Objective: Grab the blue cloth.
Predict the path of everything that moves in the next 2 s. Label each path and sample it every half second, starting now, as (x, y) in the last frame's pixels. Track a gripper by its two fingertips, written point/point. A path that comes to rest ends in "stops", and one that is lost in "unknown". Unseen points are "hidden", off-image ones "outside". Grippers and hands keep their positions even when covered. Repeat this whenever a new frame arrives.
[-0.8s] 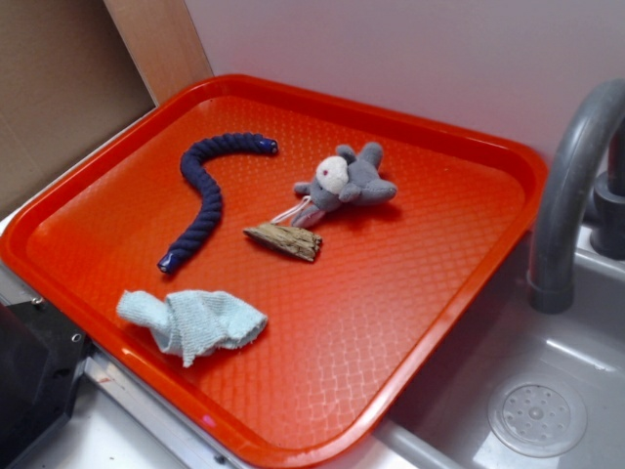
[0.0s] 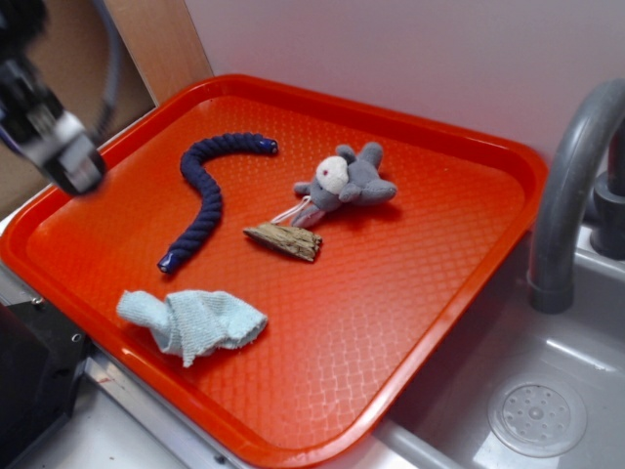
light blue cloth: (193, 321) (193, 321) (187, 327) (187, 340) (134, 281)
black robot gripper: (86, 191)/(80, 149) (176, 303)/(165, 253) (200, 393)/(188, 305) (195, 395)/(193, 332) (151, 305)/(149, 269)

